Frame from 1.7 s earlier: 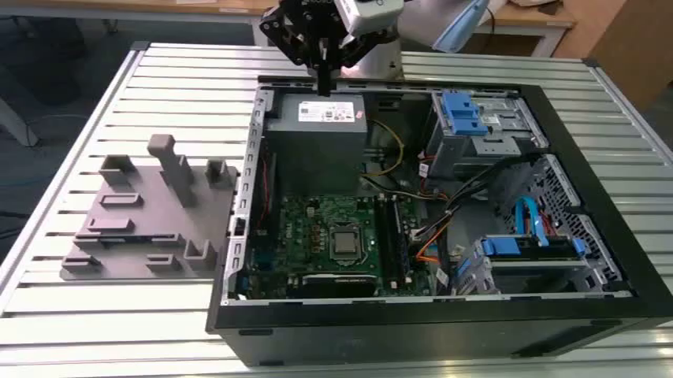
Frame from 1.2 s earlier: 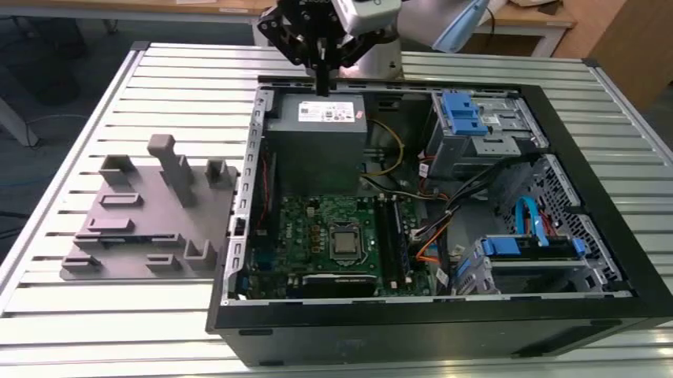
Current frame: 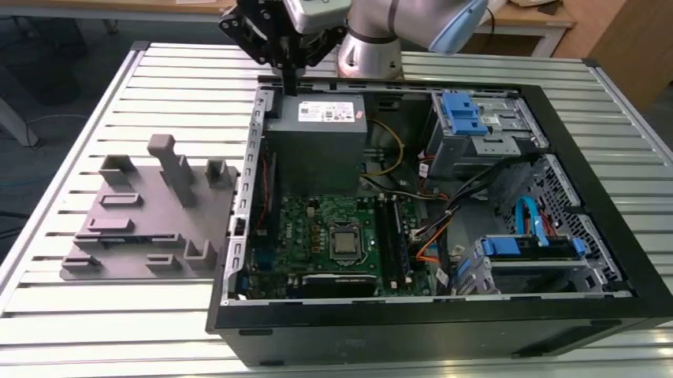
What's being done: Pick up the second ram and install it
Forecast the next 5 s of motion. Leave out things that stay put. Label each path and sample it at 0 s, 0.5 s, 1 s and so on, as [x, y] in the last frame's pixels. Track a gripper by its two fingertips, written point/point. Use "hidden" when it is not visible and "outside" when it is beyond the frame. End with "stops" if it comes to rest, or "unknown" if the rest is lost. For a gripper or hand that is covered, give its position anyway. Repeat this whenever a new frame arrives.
gripper: [293, 93]/[293, 93] [280, 93]/[280, 93] [267, 92]/[267, 92] [254, 92]/[254, 92] [239, 92]/[239, 92] [228, 92]/[228, 92] [218, 91]/[218, 91] [207, 91]/[207, 91] [197, 91]/[197, 91] [189, 93]/[189, 93] [181, 96]/[181, 96]

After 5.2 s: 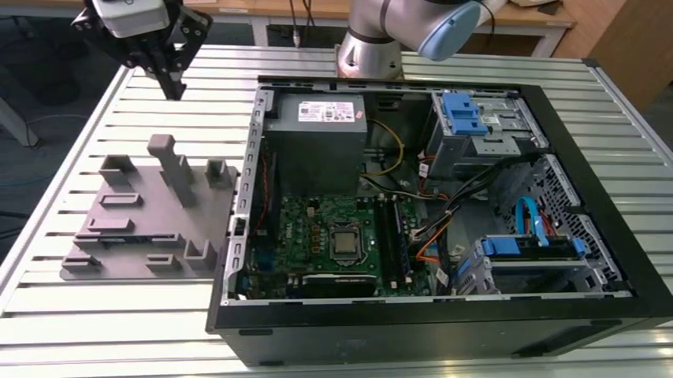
gripper: [178, 97]/[178, 97] [172, 99]/[172, 99] [167, 101]/[167, 101] [164, 104]/[164, 104] [160, 107]/[160, 107] [158, 111]/[158, 111] [156, 116]/[156, 116] [154, 125]/[154, 125] [148, 134]/[148, 134] [141, 141]/[141, 141] [133, 146]/[133, 146]

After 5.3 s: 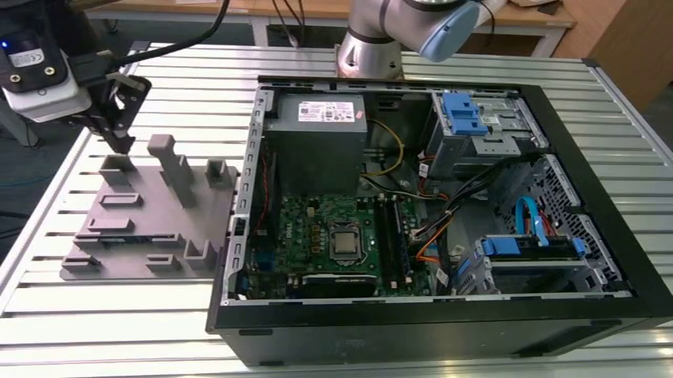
gripper: [127, 149]/[127, 149] [120, 154]/[120, 154] [121, 159]/[121, 159] [124, 164]/[124, 164] [126, 169]/[126, 169] [129, 173]/[129, 173] [131, 178]/[131, 178] [133, 182]/[133, 182] [136, 186]/[136, 186] [138, 190]/[138, 190] [138, 194]/[138, 194]

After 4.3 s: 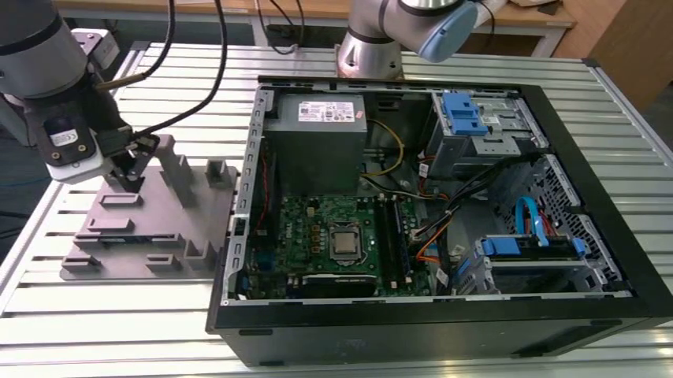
gripper: [137, 189]/[137, 189] [138, 192]/[138, 192] [138, 197]/[138, 197] [136, 203]/[136, 203] [135, 209]/[135, 209] [133, 212]/[133, 212] [129, 219]/[129, 219] stops

